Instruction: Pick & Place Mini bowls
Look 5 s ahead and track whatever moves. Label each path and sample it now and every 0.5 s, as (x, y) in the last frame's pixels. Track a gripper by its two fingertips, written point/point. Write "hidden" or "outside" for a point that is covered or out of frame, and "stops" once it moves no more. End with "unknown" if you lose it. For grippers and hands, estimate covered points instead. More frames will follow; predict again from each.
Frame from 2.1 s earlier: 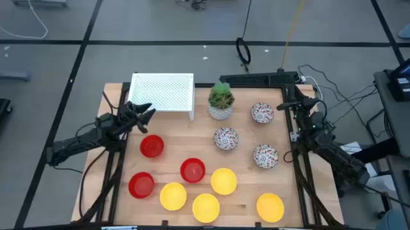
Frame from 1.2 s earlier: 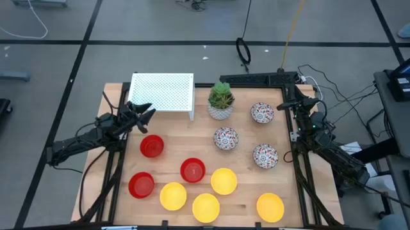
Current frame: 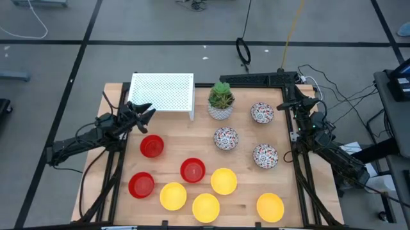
robot's left gripper: (153, 104)/(156, 110) (153, 104)/(156, 110) (153, 104)/(156, 110) (153, 104)/(156, 110) (153, 104)/(156, 110) (152, 104)/(156, 109) (151, 102)/(154, 108) (150, 102)/(153, 109) (163, 103)/(166, 109) (181, 121)/(183, 129) (177, 140)/(180, 147)

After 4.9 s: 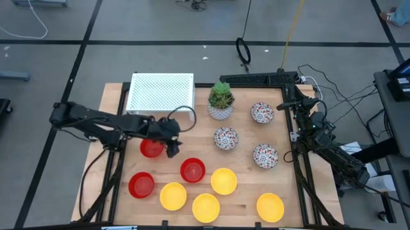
red mini bowl: (152, 146) (152, 146) (152, 146) (153, 146) (154, 145) (158, 126) (163, 101) (149, 82) (138, 81) stops
robot's left gripper: (178, 137)/(181, 144) (171, 146)/(175, 153) (155, 147)/(160, 154) (154, 148)/(157, 154) (156, 155)/(156, 155) (178, 149)/(178, 150) (177, 114)/(177, 115) (154, 92)/(155, 93) (146, 91)/(146, 91) (145, 90)/(147, 92) (139, 85)/(144, 91)

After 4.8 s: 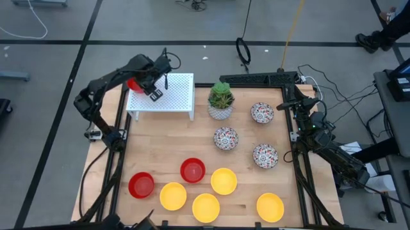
red mini bowl: (141, 185) (141, 185) (141, 185) (141, 185) (141, 185) (141, 185) (142, 183) (144, 175) (154, 169) (173, 152) (180, 117)
robot's left gripper: (140, 87)/(145, 92) (146, 86)/(151, 91) (160, 127)/(163, 132) (141, 167)/(145, 171) (145, 181)/(149, 184) (150, 184)/(155, 187) (151, 180)/(155, 183) (153, 180)/(154, 180) (160, 181)/(160, 181) (176, 162)/(176, 163) (187, 130)/(187, 130)

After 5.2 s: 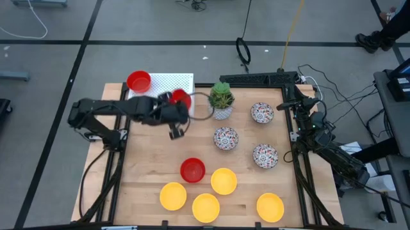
red mini bowl: (179, 101) (156, 88) (138, 78) stops
robot's left gripper: (180, 111)/(180, 112) (155, 83)/(155, 83) (144, 79)/(144, 79) (144, 84)/(144, 85) (143, 85)/(144, 86) (143, 85)/(144, 86) (138, 82)/(142, 86) (141, 72)/(146, 76) (170, 102)/(174, 107) (190, 131)/(191, 137) (186, 148)/(188, 154)

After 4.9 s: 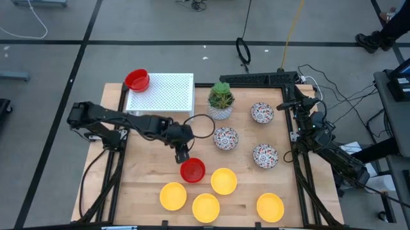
red mini bowl: (193, 170) (193, 170) (195, 166) (198, 163) (195, 152) (171, 116) (146, 79) (142, 71) (142, 71) (140, 71) (138, 73)
robot's left gripper: (187, 145)/(189, 151) (184, 154)/(186, 160) (187, 156)/(189, 161) (189, 159)/(190, 160) (198, 146)/(198, 146) (168, 99)/(168, 100) (131, 68)/(131, 68) (131, 70)/(132, 70) (130, 69)/(131, 69) (127, 73)/(128, 73) (125, 77)/(126, 77)

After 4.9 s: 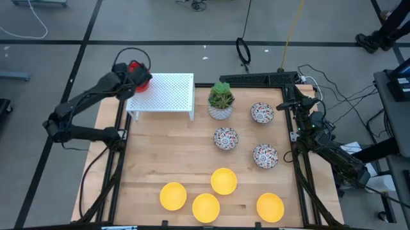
red mini bowl: (138, 73) (138, 76) (138, 79) stops
robot's left gripper: (125, 76)/(126, 76) (125, 80)/(126, 80) (125, 80)/(126, 80) (127, 82)/(129, 82) (125, 82)/(130, 81) (121, 80)/(130, 77) (170, 78)/(177, 80) (200, 121)/(203, 129) (211, 136)/(211, 145) (221, 143)/(220, 152) (221, 142)/(220, 151)
robot's right gripper: (288, 88)/(293, 87) (288, 88)/(293, 87) (288, 88)/(293, 87) (288, 88)/(293, 87) (288, 88)/(293, 87) (288, 88)/(293, 87) (288, 88)/(293, 87) (288, 88)/(293, 87) (290, 87)/(293, 87) (275, 95)/(277, 93) (272, 97)/(274, 95)

